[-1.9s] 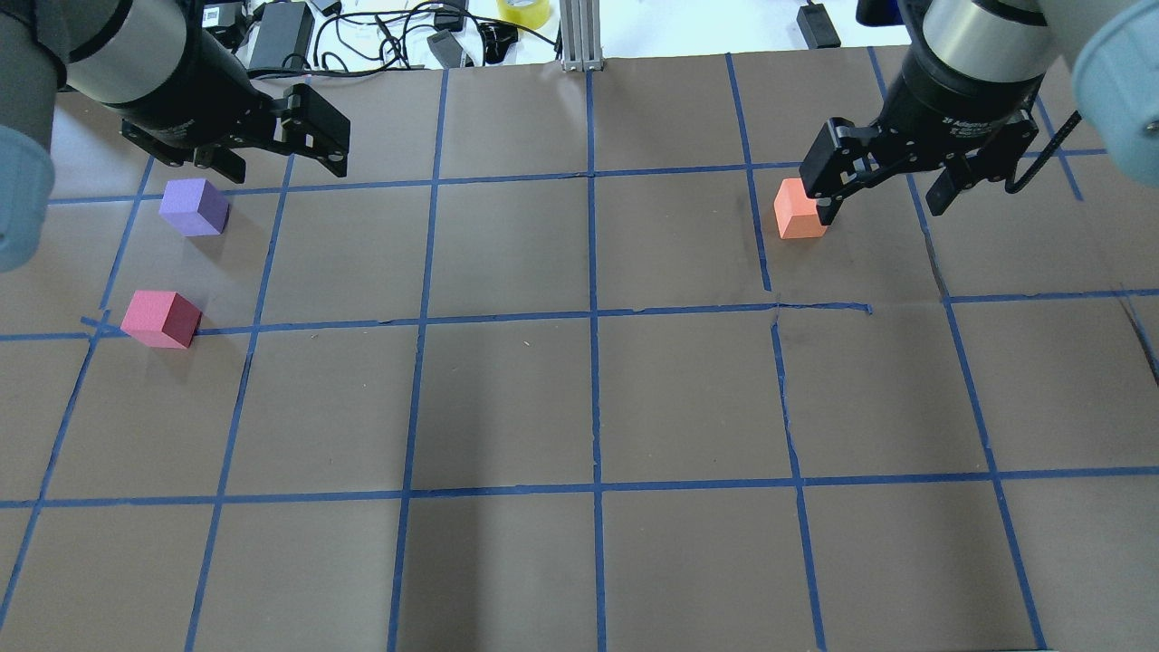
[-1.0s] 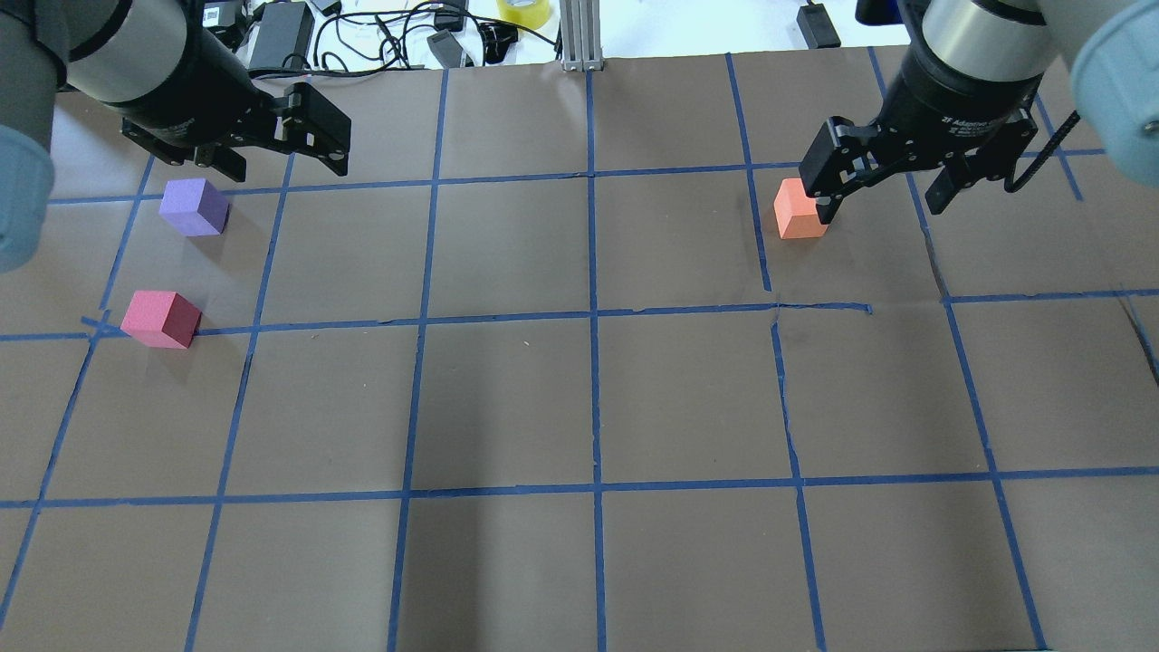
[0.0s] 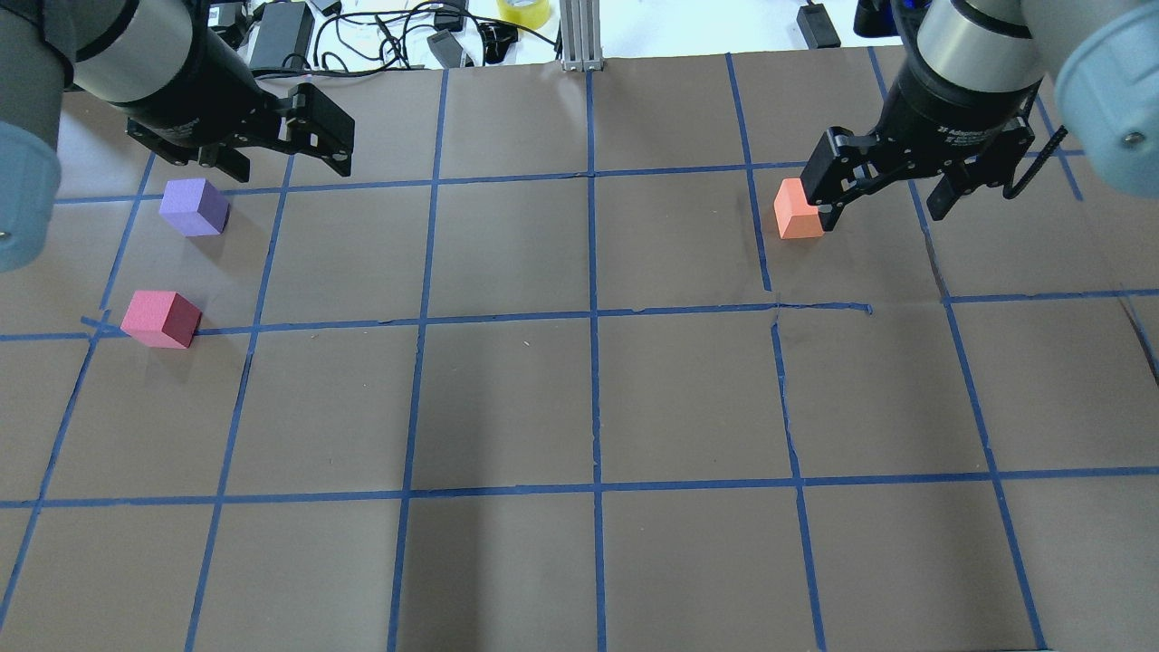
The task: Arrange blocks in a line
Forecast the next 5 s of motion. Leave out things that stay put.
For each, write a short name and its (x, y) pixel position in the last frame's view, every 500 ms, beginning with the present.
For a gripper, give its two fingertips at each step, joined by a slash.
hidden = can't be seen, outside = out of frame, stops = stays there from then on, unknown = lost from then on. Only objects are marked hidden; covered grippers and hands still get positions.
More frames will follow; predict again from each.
orange block: (804, 208) (804, 208) (804, 208) (804, 208) (804, 208) (804, 208) (799, 202) (748, 178) (650, 196) (569, 220) (549, 229)
robot's right gripper: (828, 222)/(927, 213) (803, 187)/(890, 175) (784, 172)/(858, 160) (777, 179)/(842, 171) (785, 192)/(847, 187) (780, 206)/(840, 201) (788, 205)/(825, 202) (741, 174)/(778, 171) (626, 196)/(664, 198) (548, 221)/(584, 224) (534, 229)/(570, 232)

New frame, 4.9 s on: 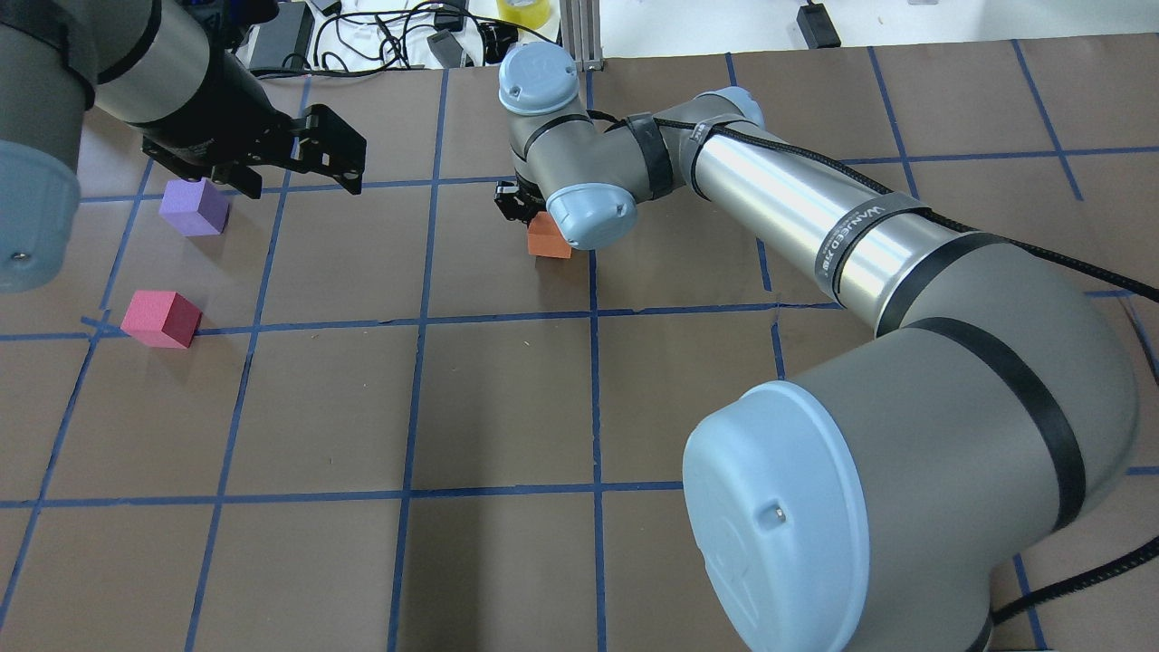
orange block: (551, 228) (547, 232) (547, 232) (547, 232) (547, 232) (547, 232) (547, 232) (542, 230) (534, 226) (511, 222) (372, 214)
robot's left gripper: (264, 190)/(355, 184) (265, 191)/(356, 185) (263, 186)/(355, 180) (256, 186)/(348, 176) (270, 168)/(359, 147) (398, 176)/(474, 156) (497, 184)/(562, 168) (515, 209)/(575, 203) (518, 223)/(571, 219) (500, 210)/(533, 207) (351, 174)/(385, 167)
robot's right gripper: (536, 228)/(572, 231) (518, 227)/(576, 232) (528, 201)/(592, 207) (624, 141)/(697, 136) (774, 151)/(852, 133) (809, 180)/(892, 162) (811, 186)/(895, 168) (814, 182)/(899, 163) (811, 181)/(896, 162) (812, 186)/(898, 167) (818, 220)/(905, 202)

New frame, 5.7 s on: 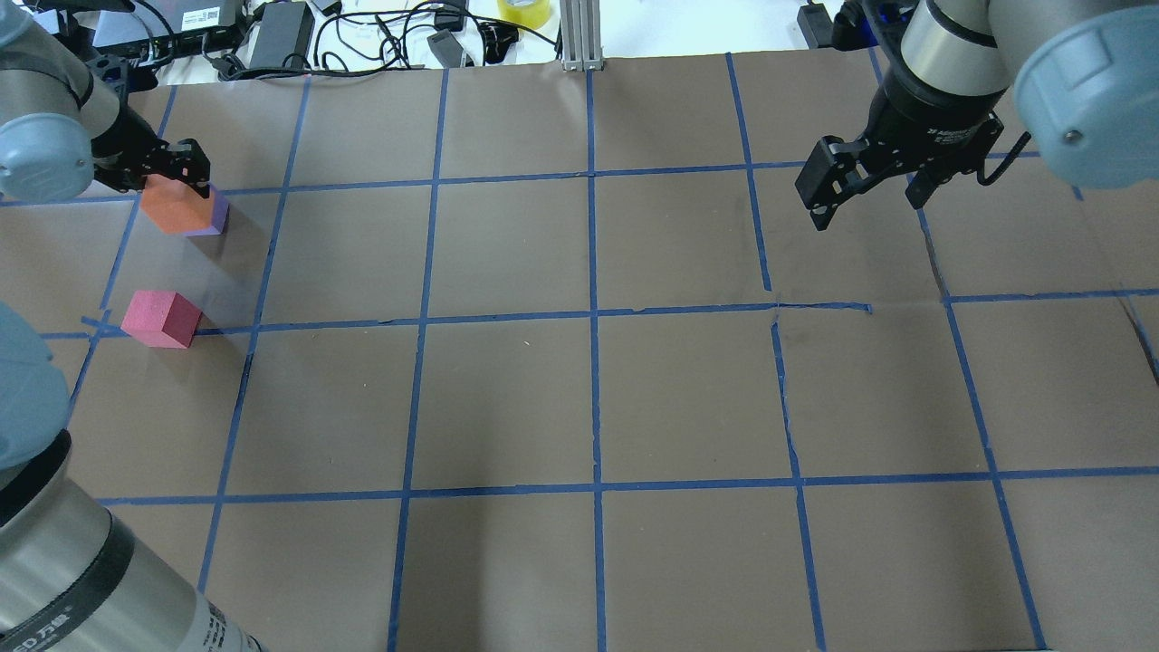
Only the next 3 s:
orange block: (177, 203) (140, 226) (155, 238) (168, 250) (174, 255) stops
robot's left gripper: (171, 195)/(206, 190) (133, 222)/(168, 217) (155, 237)/(187, 232) (168, 248)/(199, 243) (168, 257)/(208, 250) (147, 245)/(202, 237) (118, 179)/(186, 172)
robot's right gripper: (820, 222)/(908, 203) (821, 224)/(909, 205) (825, 229)/(914, 210) (849, 229)/(943, 206) (833, 231)/(929, 211) stops

